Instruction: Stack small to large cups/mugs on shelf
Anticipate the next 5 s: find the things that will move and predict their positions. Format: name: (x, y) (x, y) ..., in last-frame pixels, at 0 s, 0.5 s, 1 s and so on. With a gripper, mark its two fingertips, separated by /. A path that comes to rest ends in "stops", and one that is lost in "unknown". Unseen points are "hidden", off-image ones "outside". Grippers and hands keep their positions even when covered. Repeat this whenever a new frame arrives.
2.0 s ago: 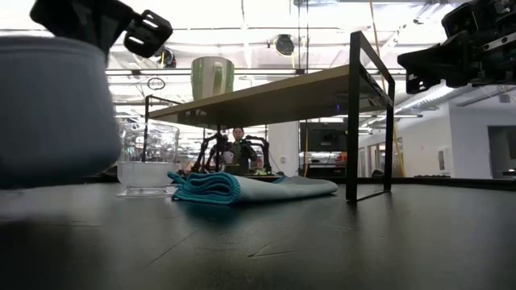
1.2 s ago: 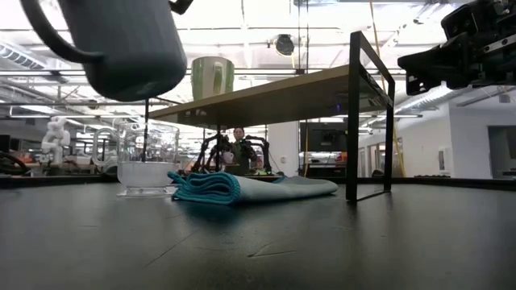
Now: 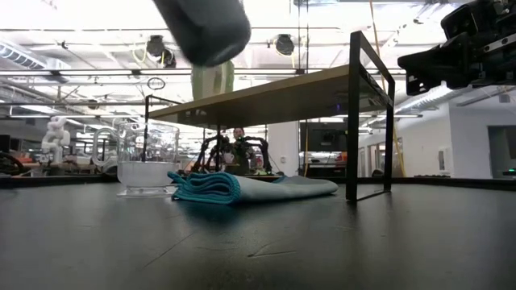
gray mug: (203, 22) (225, 19) (235, 33) (248, 30) (268, 43) (258, 50) (252, 59) (250, 62) (253, 63) (256, 63) (258, 58)
left gripper: outside outside (216, 13)/(223, 10) (234, 14)/(240, 10) (257, 28)/(264, 26) (249, 35)/(257, 33) (244, 43)/(252, 43) (244, 48)/(252, 48) (247, 50)/(255, 49) stops
right gripper: (397, 63)/(398, 58) (397, 63)/(398, 58) (397, 65)/(398, 60) (397, 64)/(398, 60) (397, 68)/(397, 64) (397, 69)/(397, 65) (397, 71)/(397, 66) (396, 74)/(397, 69) (396, 75)/(397, 70) (396, 76)/(397, 71) (396, 79)/(397, 74)

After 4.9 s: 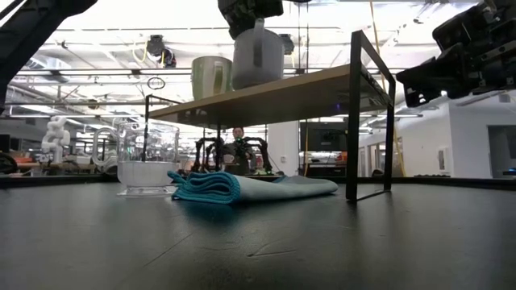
left gripper: (248, 50)/(256, 51) (248, 48)/(256, 49) (248, 46)/(256, 47) (248, 44)/(256, 46) (247, 42)/(255, 44) (246, 40)/(254, 42) (249, 40)/(257, 41) (251, 43)/(262, 42) (253, 39)/(265, 39) (256, 31)/(265, 31) outside

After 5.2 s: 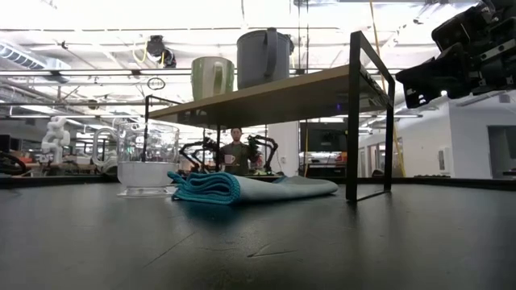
left gripper: outside outside (152, 35)/(154, 32) (144, 66)/(146, 62) (137, 83)/(140, 79) (132, 94)/(134, 90) (130, 69)/(133, 65) (140, 34)/(142, 30) (155, 32)/(159, 28) (172, 58)/(177, 53) (165, 62)/(173, 58)

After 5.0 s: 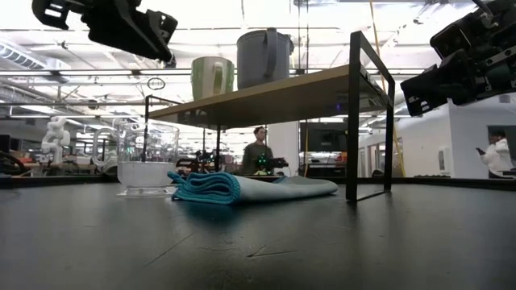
left gripper: (165, 62)/(173, 58) (152, 101)/(169, 100) (137, 105)/(155, 106) (116, 107)/(135, 113) (92, 103)/(113, 112) (88, 127)/(106, 132) (88, 132)/(107, 136) (90, 130)/(110, 135) (91, 129)/(111, 133) (88, 126)/(108, 131) (90, 113)/(112, 120)

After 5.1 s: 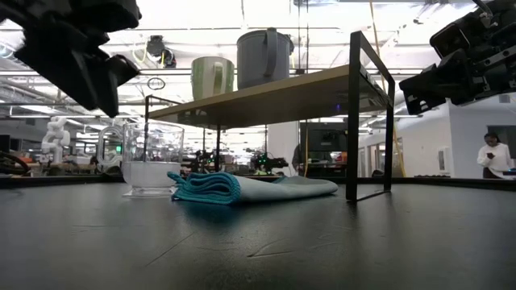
left gripper: (91, 110)/(114, 118) (98, 124)/(115, 126) (106, 126)/(114, 126) (99, 158)/(107, 155) (97, 150)/(103, 145) (103, 151)/(111, 146) (116, 159)/(126, 153) (126, 151)/(134, 145) (133, 145)/(140, 140) (121, 150)/(129, 146) (92, 145)/(101, 142)

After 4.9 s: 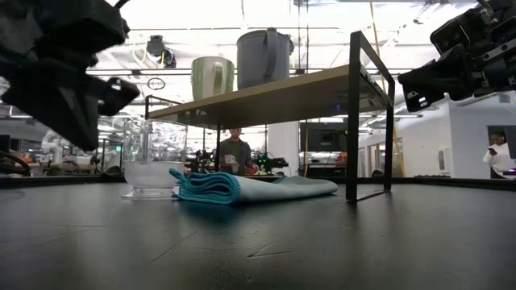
left gripper: (87, 151)/(96, 147) (110, 122)/(119, 120) (115, 117)/(129, 116) (113, 121)/(131, 121) (121, 120)/(138, 121) (119, 124)/(136, 125) (120, 136)/(138, 136) (123, 138)/(141, 137) (126, 138)/(139, 136) stops

